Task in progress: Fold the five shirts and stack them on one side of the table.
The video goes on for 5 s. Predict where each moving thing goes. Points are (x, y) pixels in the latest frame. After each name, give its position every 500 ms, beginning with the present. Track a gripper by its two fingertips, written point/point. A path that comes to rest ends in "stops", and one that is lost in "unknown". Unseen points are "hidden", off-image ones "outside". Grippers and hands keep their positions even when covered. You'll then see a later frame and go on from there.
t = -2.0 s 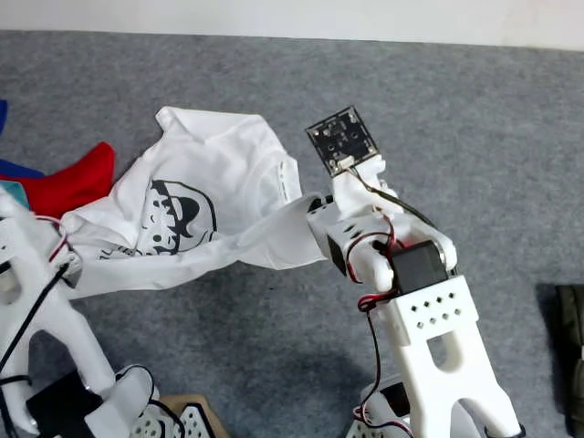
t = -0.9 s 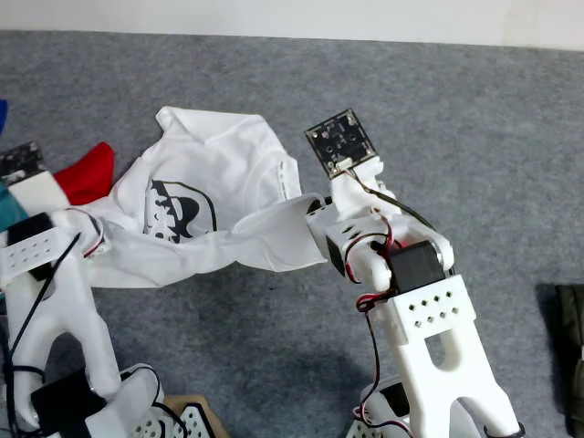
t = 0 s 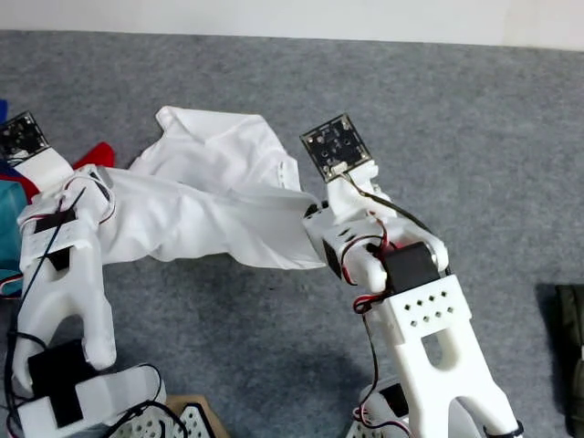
white printed T-shirt: (203, 196) (199, 198) (196, 201) (193, 204) (193, 203) (193, 205) (192, 207) (190, 209) (188, 212) (197, 237) (205, 257)
left gripper: (93, 174)/(102, 171) (82, 175)/(93, 171) (68, 197)/(90, 192) (59, 233)/(93, 224) (59, 228)/(91, 219) (74, 223)/(90, 218) (64, 211)/(72, 207) (37, 195)/(43, 190) (11, 178)/(13, 173) outside outside
right gripper: (311, 206)/(322, 203) (311, 207)/(322, 203) (311, 207)/(322, 203) (311, 207)/(322, 203) (311, 207)/(322, 203) (306, 209)/(317, 205) (316, 208)/(327, 204) (336, 205)/(347, 201) (356, 203)/(367, 198) (399, 208)/(412, 203) (432, 193)/(447, 186)

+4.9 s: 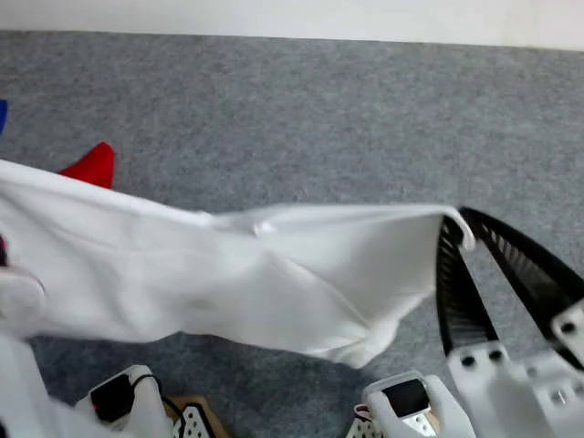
white printed T-shirt: (210, 269) (187, 210) (185, 174) (182, 145) (182, 142) (189, 164) (193, 191) (192, 198) (190, 202) (188, 206) (192, 209)
left gripper: outside outside outside (1, 67)/(5, 62) (10, 42)/(19, 38) (43, 87)/(52, 83) (61, 149)/(70, 144) (58, 175)/(67, 170) (58, 196)/(67, 192) (62, 218)/(71, 213) (58, 228)/(71, 221)
right gripper: (445, 217)/(461, 210) (377, 97)/(391, 92) outside outside outside (298, 39)/(310, 35) (287, 118)/(297, 114) (278, 154)/(288, 150) (279, 194)/(289, 190) (284, 247)/(293, 242) (282, 292)/(291, 287)

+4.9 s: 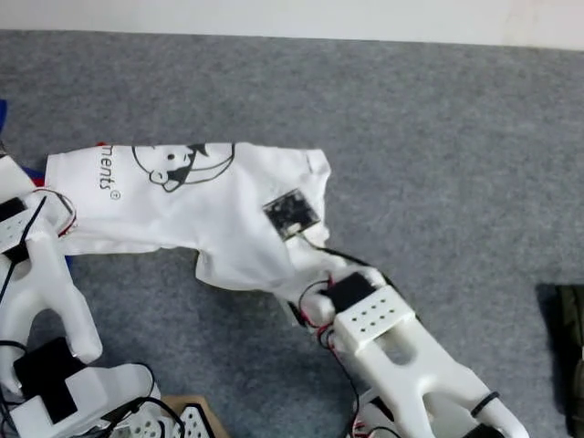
left gripper: (59, 228)/(68, 224) (55, 228)/(81, 213) (50, 228)/(93, 202) (13, 228)/(46, 206) (38, 235)/(84, 212) (38, 236)/(81, 213) (38, 237)/(82, 214) (40, 239)/(84, 215) (44, 241)/(86, 218) (46, 242)/(88, 221) (47, 243)/(89, 222)
right gripper: (283, 291)/(292, 286) (279, 297)/(289, 290) (276, 302)/(287, 295) (276, 300)/(301, 278) (252, 317)/(288, 269) (265, 324)/(292, 271) (271, 327)/(296, 276) (275, 320)/(294, 281) (277, 308)/(291, 287) (273, 282)/(282, 273) (264, 236)/(272, 229)

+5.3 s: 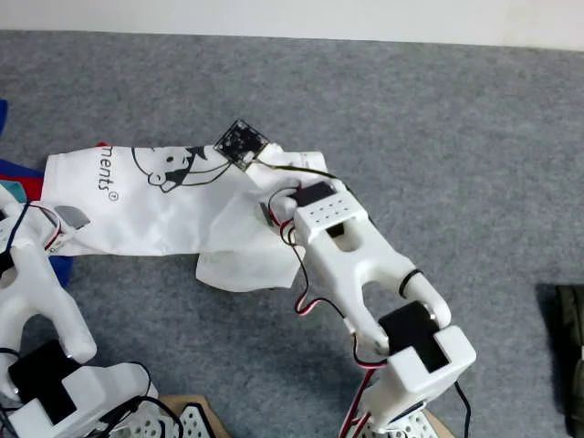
white printed T-shirt: (190, 208) (190, 208) (190, 208) (189, 206) (187, 204) (186, 201) (181, 195) stops
right gripper: (263, 212)/(272, 205) (269, 249)/(291, 224) (276, 286)/(309, 243) (275, 277)/(304, 240) (273, 255)/(293, 232) (271, 233)/(281, 224) (266, 183)/(276, 178) (262, 177)/(279, 167) (267, 203)/(297, 180) (254, 248)/(280, 225) (242, 264)/(263, 244)

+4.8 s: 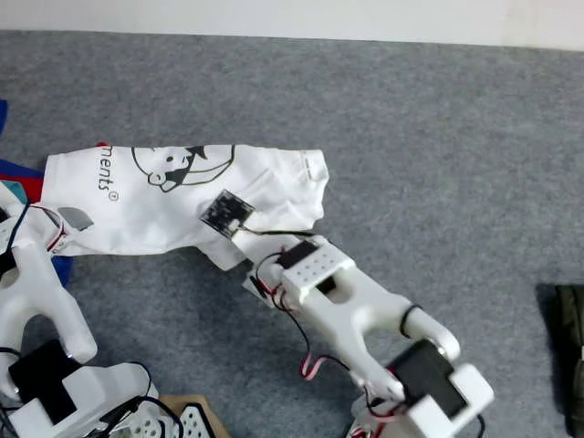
white printed T-shirt: (182, 198) (181, 196) (180, 195) (180, 194) (180, 194) (180, 194) (180, 194) (180, 194) (180, 194) (181, 193) (194, 191)
left gripper: (48, 244)/(93, 224) (50, 245)/(95, 226) (52, 246)/(97, 229) (52, 246)/(98, 230) (51, 246)/(96, 228) (49, 246)/(87, 231) (47, 246)/(76, 234) (47, 244)/(72, 235) (53, 235)/(71, 229) (60, 225)/(70, 220) (101, 194)/(111, 190)
right gripper: (245, 276)/(270, 253) (236, 247)/(254, 231) (226, 218)/(237, 210) (219, 194)/(230, 186) (219, 190)/(241, 173) (234, 208)/(254, 193) (253, 230)/(267, 220) (261, 239)/(272, 231) (258, 242)/(269, 234) (255, 245)/(266, 236) (264, 244)/(275, 236)

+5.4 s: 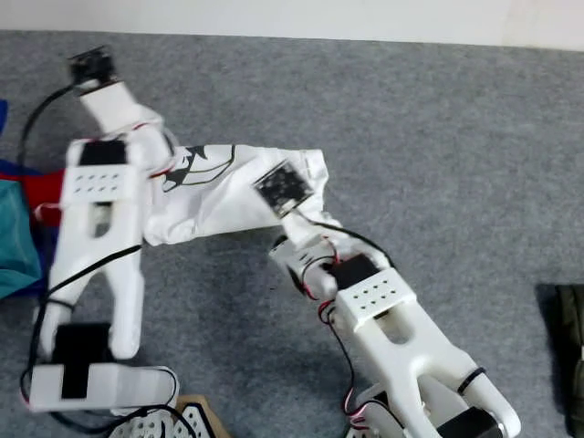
white printed T-shirt: (212, 187) (240, 184) (249, 183) stops
left gripper: (153, 157)/(163, 153) (241, 159)/(251, 157) (283, 176)/(296, 174) (245, 170)/(277, 162) (208, 164)/(258, 151) (185, 179)/(207, 172) (182, 183)/(199, 176) stops
right gripper: (276, 243)/(286, 235) (297, 231)/(308, 224) (307, 228)/(318, 223) (304, 214)/(318, 207) (301, 201)/(319, 192) (279, 184)/(310, 172) (283, 173)/(310, 164) (290, 169)/(315, 161) (287, 170)/(312, 162) (276, 174)/(299, 165) (275, 175)/(296, 166)

